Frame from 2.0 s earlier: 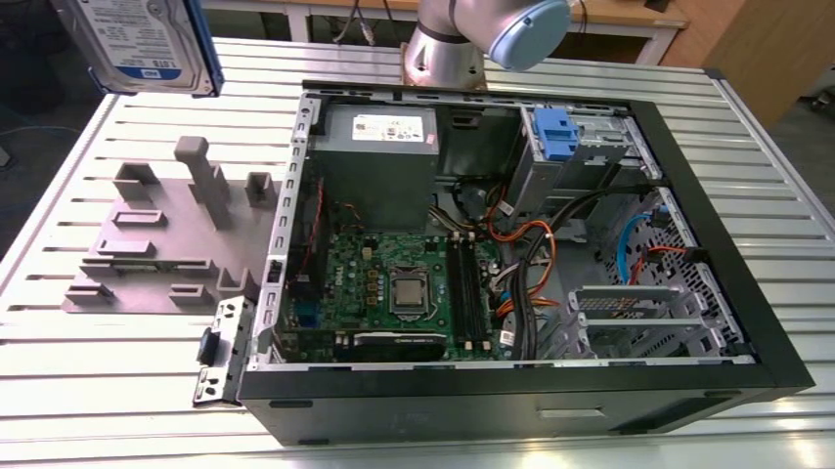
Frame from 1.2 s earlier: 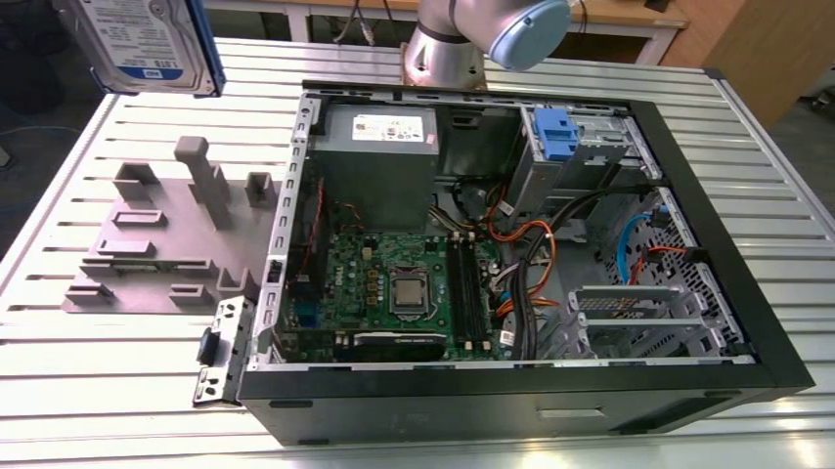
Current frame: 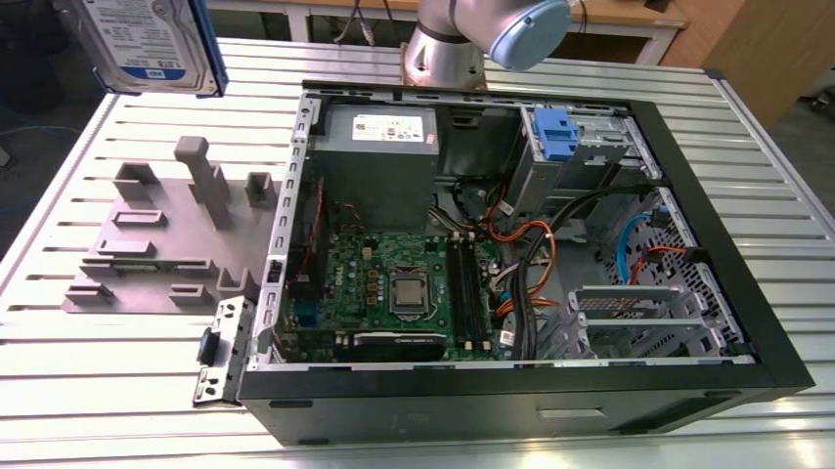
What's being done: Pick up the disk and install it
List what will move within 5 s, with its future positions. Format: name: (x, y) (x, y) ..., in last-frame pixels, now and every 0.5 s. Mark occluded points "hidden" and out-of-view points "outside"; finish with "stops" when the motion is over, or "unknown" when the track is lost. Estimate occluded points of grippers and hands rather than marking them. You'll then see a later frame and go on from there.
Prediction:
hard disk in blue caddy: (144, 36) (145, 36) (146, 36) (147, 36) (149, 36) (154, 36) (157, 36) (160, 36) (163, 37) stops

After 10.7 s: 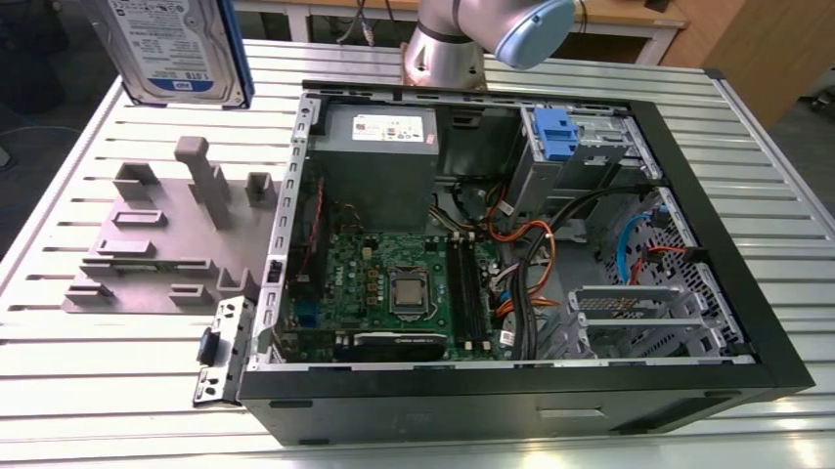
hard disk in blue caddy: (171, 44) (173, 44) (176, 44) (179, 44) (182, 44) (187, 45) stops

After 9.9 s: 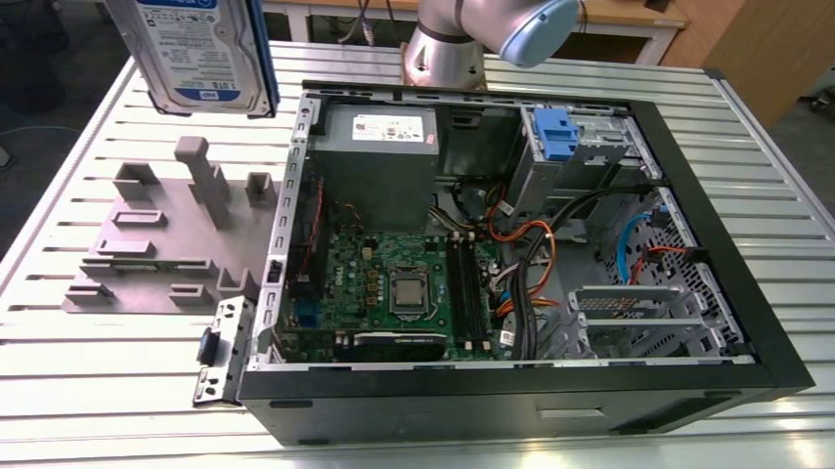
hard disk in blue caddy: (198, 51) (200, 51) (202, 51) (205, 51) (207, 51) (209, 51) (211, 51) (213, 51) (215, 51) stops

